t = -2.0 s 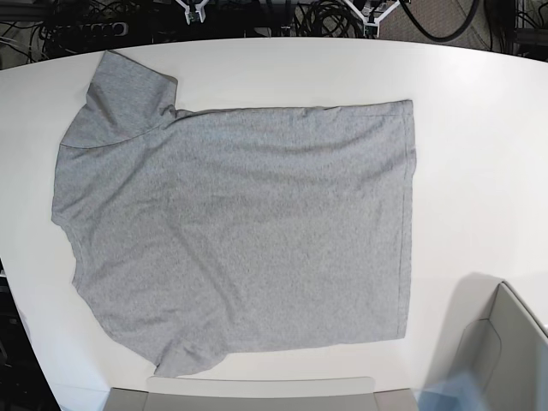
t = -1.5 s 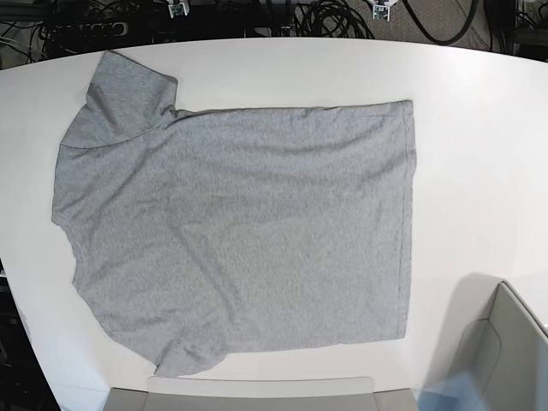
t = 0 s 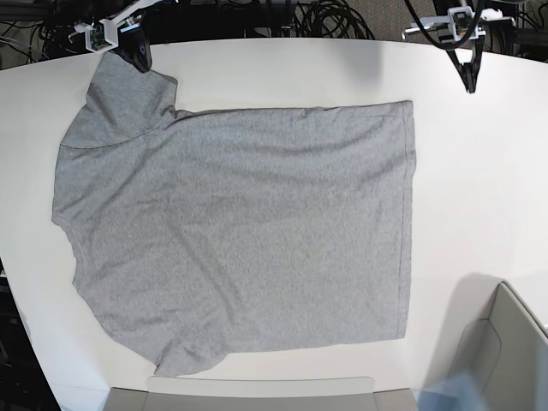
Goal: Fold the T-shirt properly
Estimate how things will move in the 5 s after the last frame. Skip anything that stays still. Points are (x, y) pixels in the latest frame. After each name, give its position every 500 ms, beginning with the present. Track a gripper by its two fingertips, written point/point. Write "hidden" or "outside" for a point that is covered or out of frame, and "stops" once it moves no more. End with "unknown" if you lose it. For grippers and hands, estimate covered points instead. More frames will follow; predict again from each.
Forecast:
robot's left gripper: (441, 88)/(441, 88) (448, 144)/(448, 144) (426, 151)/(416, 150) (385, 129)/(371, 125) (385, 127)/(371, 124) (384, 124)/(370, 120) (366, 116)/(352, 115) (366, 116)/(351, 115) (366, 122)/(352, 121) (365, 121)/(351, 120) (392, 119)/(384, 124)
robot's right gripper: (123, 77)/(122, 77) (125, 110)/(125, 110) (145, 97)/(127, 99) (66, 86)/(49, 82) (87, 85)/(72, 81) (170, 73)/(156, 71) (137, 71)/(122, 68) (69, 77)/(55, 70) (87, 90)/(74, 84) (123, 90)/(110, 86) (107, 93)/(94, 88)

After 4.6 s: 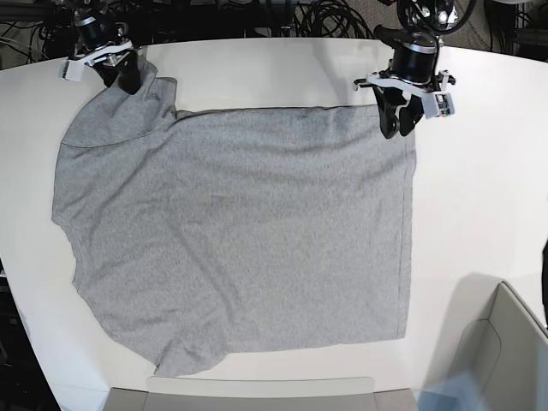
grey T-shirt: (233, 223) (233, 223) (234, 222) (244, 211) (273, 183) (275, 202) (279, 218) (281, 229) stops
robot's left gripper: (365, 121)/(351, 120) (404, 114)/(395, 120) (370, 108)/(362, 113) (396, 96)/(394, 97) (423, 74)/(422, 75) (411, 117)/(410, 117) (429, 161)/(428, 161) (430, 193)/(429, 194) (429, 208)/(428, 209) (439, 224)/(432, 229) (409, 187)/(409, 187)
robot's right gripper: (119, 91)/(105, 86) (107, 93)/(94, 87) (106, 94)/(93, 89) (90, 91)/(89, 91) (88, 79)/(88, 79) (81, 135)/(80, 135) (73, 189)/(73, 189) (98, 220)/(97, 220) (115, 233)/(114, 233) (118, 260)/(98, 257) (118, 216)/(116, 216)

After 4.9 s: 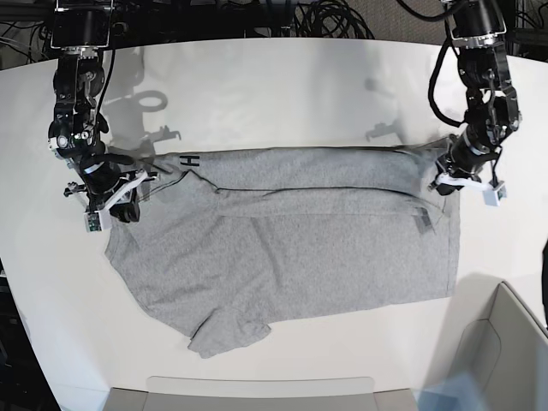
grey T-shirt: (281, 234) (277, 214) (273, 194) (269, 178) (265, 166) (260, 153) (260, 149) (261, 147) stops
robot's left gripper: (424, 195)/(424, 195) (400, 175)/(400, 175) (400, 109)/(399, 109) (396, 65)/(396, 65) (409, 66)/(409, 66) (428, 131)/(427, 131) (402, 142)/(402, 142) (399, 140)/(399, 140) (398, 143)/(398, 143) (395, 143)/(394, 143) (402, 177)/(396, 179)
robot's right gripper: (120, 226)/(110, 226) (108, 196)/(107, 196) (101, 143)/(99, 143) (68, 107)/(67, 107) (54, 148)/(53, 148) (66, 234)/(65, 233) (99, 223)/(98, 223) (90, 188)/(88, 188) (109, 258)/(89, 256) (150, 246)/(131, 245) (159, 244)/(140, 243)

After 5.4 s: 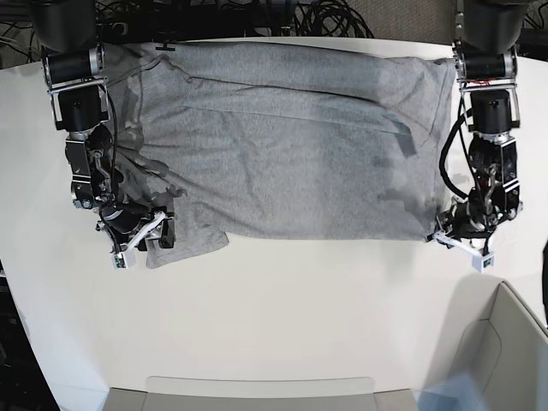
grey T-shirt: (263, 145) (263, 145) (263, 145) (263, 145) (263, 145) (263, 145) (263, 145) (265, 154) (266, 157) (266, 143) (263, 127)
robot's left gripper: (431, 230)/(422, 232) (432, 223)/(423, 224) (413, 221)/(404, 222) (409, 215)/(395, 216) (433, 223)/(418, 226) (422, 220)/(407, 221) (406, 220)/(405, 220) (426, 231)/(425, 232) (423, 234)/(422, 235) (424, 209)/(422, 209) (426, 182)/(425, 182)
robot's right gripper: (158, 241)/(139, 241) (157, 241)/(138, 240) (157, 238)/(138, 238) (151, 238)/(139, 238) (152, 238)/(140, 238) (148, 235)/(137, 235) (142, 237)/(140, 237) (142, 275)/(141, 275) (148, 275)/(147, 276) (124, 246)/(123, 246) (104, 207)/(103, 208)

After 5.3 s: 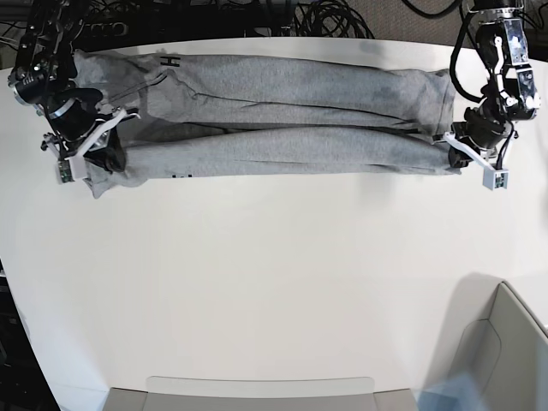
grey T-shirt: (261, 118) (259, 113) (258, 112) (258, 112) (257, 113) (265, 116) (296, 122) (279, 123) (263, 123) (260, 123) (259, 123)
robot's left gripper: (433, 157)/(431, 157) (430, 128)/(428, 127) (431, 122)/(418, 119) (440, 124)/(428, 124) (419, 113)/(408, 112) (433, 120)/(430, 121) (473, 151)/(470, 151) (410, 130)/(407, 130) (335, 127)/(331, 127) (298, 139)/(294, 138) (284, 126)/(271, 122)
robot's right gripper: (106, 175)/(105, 175) (101, 129)/(100, 129) (101, 124)/(88, 125) (101, 127)/(84, 129) (98, 133)/(81, 135) (97, 141)/(80, 143) (103, 143)/(86, 145) stops

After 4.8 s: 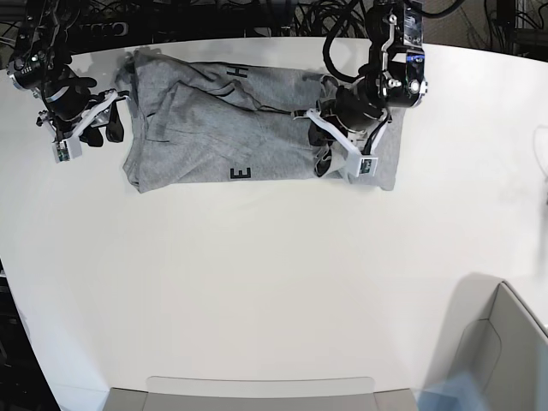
grey T-shirt: (259, 123) (259, 123) (259, 123) (259, 123) (259, 123) (255, 128) (242, 138) (228, 149) (221, 156) (228, 155) (228, 155)
robot's left gripper: (293, 135)/(290, 134) (267, 149)/(257, 146) (293, 157)/(288, 156) (294, 151)/(289, 150) (295, 151)/(290, 150) (295, 139)/(290, 138) (298, 135)/(294, 134) (347, 134)/(342, 134) (346, 135)/(341, 135) (346, 133)/(341, 133) (262, 128)/(262, 128)
robot's right gripper: (102, 143)/(85, 144) (104, 147)/(87, 148) (126, 151)/(110, 153) (117, 126)/(103, 124) (154, 139)/(141, 137) (170, 140)/(168, 140) (88, 173)/(85, 173) (154, 190)/(150, 192) (217, 178)/(204, 187) (291, 154)/(282, 164) (146, 212)/(145, 212)

